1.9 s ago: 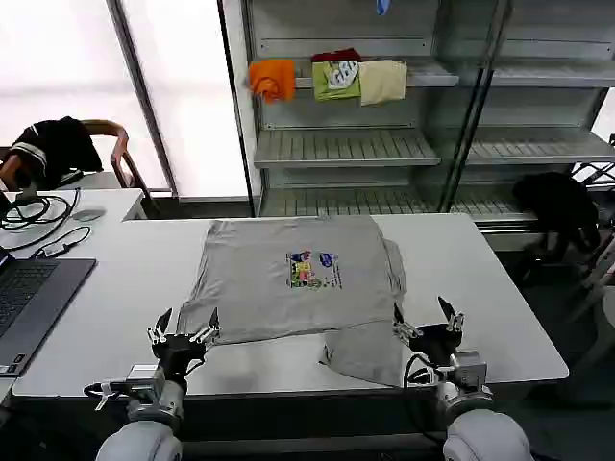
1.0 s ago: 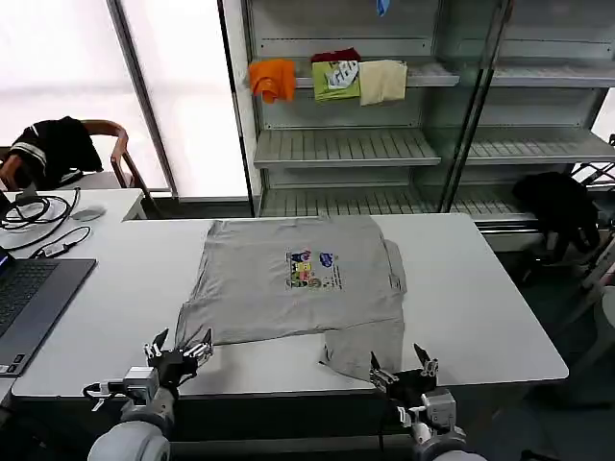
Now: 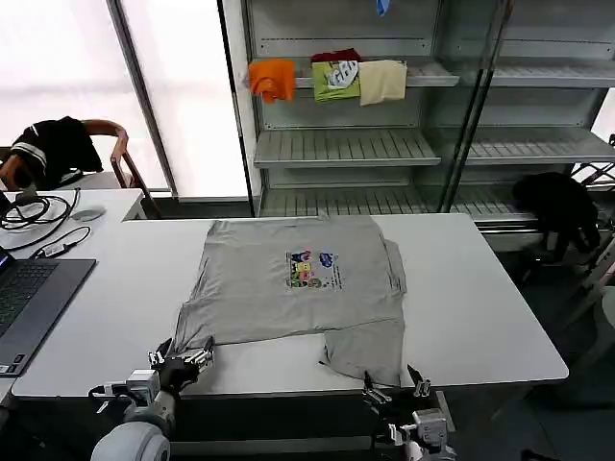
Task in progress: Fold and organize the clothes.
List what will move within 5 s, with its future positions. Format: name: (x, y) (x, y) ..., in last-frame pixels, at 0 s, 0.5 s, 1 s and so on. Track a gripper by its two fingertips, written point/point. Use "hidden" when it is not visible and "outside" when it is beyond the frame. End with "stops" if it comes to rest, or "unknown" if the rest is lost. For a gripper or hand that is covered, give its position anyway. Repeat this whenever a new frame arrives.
gray printed T-shirt: (300, 286) (299, 286) (298, 286) (298, 285) (298, 275) (297, 265) (295, 259) stops
robot's left gripper: (194, 337)/(195, 337) (196, 341)/(197, 341) (200, 340)/(201, 340) (196, 328)/(197, 328) (195, 298)/(195, 298) (197, 272)/(198, 271) (200, 256)/(201, 256) (186, 255)/(216, 252) (183, 262)/(213, 260) (181, 270)/(213, 268) (180, 278)/(212, 277)
robot's right gripper: (384, 366)/(384, 366) (383, 366)/(383, 366) (388, 364)/(388, 364) (394, 327)/(394, 327) (388, 285)/(388, 285) (379, 246)/(379, 246) (368, 231)/(368, 231) (349, 235)/(378, 229) (350, 245)/(378, 241) (371, 251)/(401, 247) (378, 269)/(409, 265)

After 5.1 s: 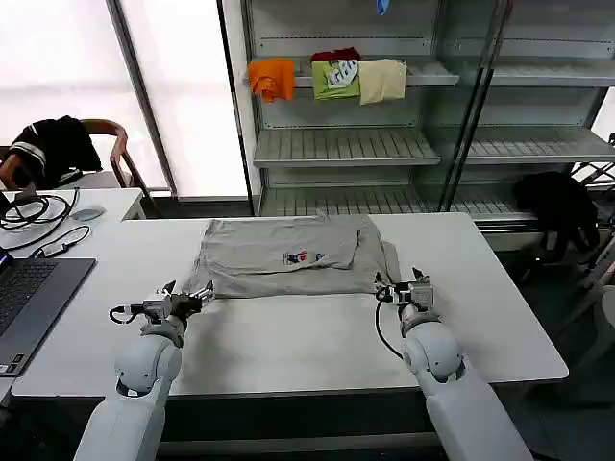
gray printed T-shirt: (294, 257) (294, 257) (294, 258) (294, 260) (297, 264) (300, 274) (303, 290) (306, 305) (308, 314) stops
robot's left gripper: (179, 280)/(211, 279) (178, 283)/(209, 282) (188, 286)/(196, 286) (193, 292)/(194, 292) (191, 296)/(192, 296) (192, 301)/(193, 301) (194, 313)/(194, 313) (195, 339)/(195, 339) (168, 355)/(206, 354) (165, 364)/(203, 363) (148, 323)/(189, 322)
robot's right gripper: (377, 271)/(408, 267) (376, 274)/(406, 270) (385, 281)/(389, 281) (387, 287)/(387, 287) (392, 290)/(392, 290) (396, 292)/(396, 292) (400, 309)/(400, 309) (412, 341)/(412, 341) (400, 355)/(437, 350) (413, 345)/(452, 342) (430, 293)/(471, 292)

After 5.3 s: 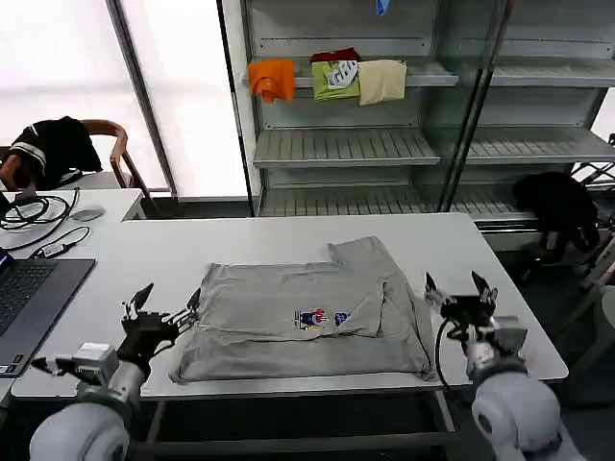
robot's left gripper: (159, 282)/(199, 285) (195, 237)/(229, 242) (215, 235)/(243, 237) (213, 251)/(240, 252) (209, 260)/(236, 261) (219, 265)/(225, 266) (223, 270)/(224, 270) (227, 269)/(227, 269) (222, 257)/(223, 257) (216, 247)/(217, 247) (208, 253)/(208, 253)
robot's right gripper: (425, 246)/(464, 244) (398, 195)/(431, 191) (380, 210)/(408, 207) (366, 228)/(392, 226) (361, 235)/(387, 233) (375, 240)/(375, 240) (376, 244)/(376, 244) (376, 245)/(376, 245) (377, 229)/(377, 229) (379, 215)/(379, 215) (391, 229)/(391, 229)

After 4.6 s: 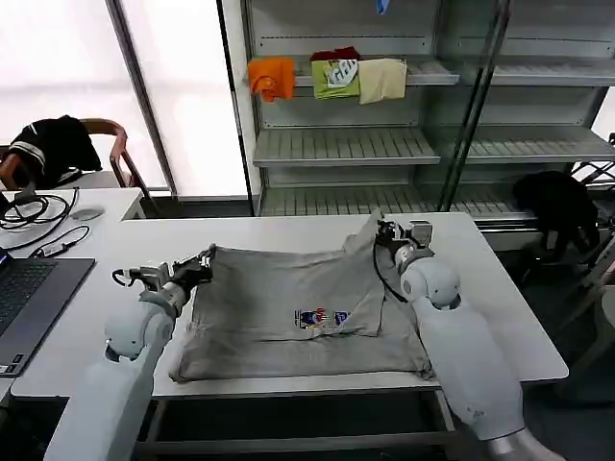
gray printed T-shirt: (308, 309) (308, 311) (307, 322) (308, 329) (308, 336) (308, 339) (308, 339) (308, 339) (310, 339) (308, 339) (282, 336)
robot's left gripper: (214, 246)/(215, 246) (207, 257)/(208, 257) (207, 277)/(208, 278) (212, 298)/(213, 298) (201, 309)/(229, 315) (200, 306)/(232, 313) (194, 302)/(228, 306) (190, 317)/(224, 317) (207, 331)/(207, 331) (211, 334)/(211, 334) (178, 321)/(178, 321)
robot's right gripper: (380, 216)/(380, 216) (394, 234)/(394, 234) (415, 262)/(415, 262) (421, 292)/(421, 292) (420, 312)/(420, 312) (406, 317)/(441, 315) (422, 290)/(459, 289) (426, 283)/(464, 282) (428, 277)/(466, 276) (425, 275)/(463, 274) (426, 271)/(463, 270)

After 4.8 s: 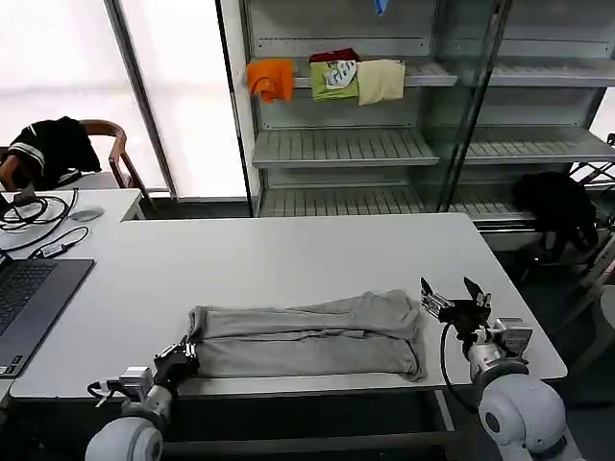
gray printed T-shirt: (304, 338) (249, 334) (195, 330) (155, 327) (173, 328) (191, 328) stops
robot's left gripper: (199, 330)/(199, 330) (124, 304)/(125, 304) (22, 276)/(22, 276) (86, 281)/(86, 281) (179, 293)/(179, 293) (222, 304)/(223, 304) (225, 304)/(257, 315) (246, 293)/(279, 299) (169, 272)/(203, 272) (134, 295)/(167, 291) (134, 311)/(166, 306)
robot's right gripper: (425, 271)/(462, 271) (425, 267)/(463, 267) (427, 270)/(465, 270) (436, 277)/(475, 277) (439, 290)/(479, 291) (440, 300)/(480, 301) (439, 302)/(479, 303) (433, 301)/(472, 301) (420, 295)/(458, 294) (415, 291)/(452, 290) (414, 292)/(450, 291)

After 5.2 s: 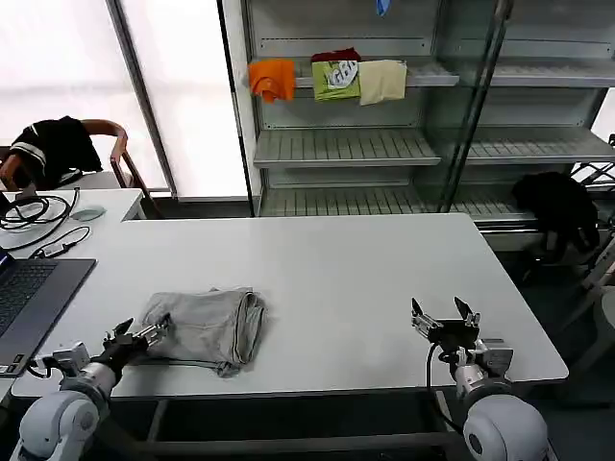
gray printed T-shirt: (196, 329) (197, 329) (192, 329) (154, 325) (73, 308) (88, 310) (160, 301) (228, 308) (244, 321) stops
robot's left gripper: (137, 316)/(168, 312) (158, 322)/(158, 322) (154, 323)/(154, 323) (110, 311)/(110, 311) (21, 276)/(21, 276) (62, 279)/(62, 279) (196, 273)/(196, 273) (250, 286)/(282, 295) (271, 284)/(304, 290) (204, 266)/(239, 269) (168, 264)/(205, 266)
robot's right gripper: (415, 293)/(452, 292) (413, 293)/(449, 291) (415, 291)/(452, 289) (411, 288)/(448, 287) (408, 288)/(444, 286) (413, 291)/(449, 290) (419, 298)/(455, 298) (412, 298)/(448, 296) (386, 295)/(421, 293) (334, 293)/(365, 295) (285, 299)/(315, 302)

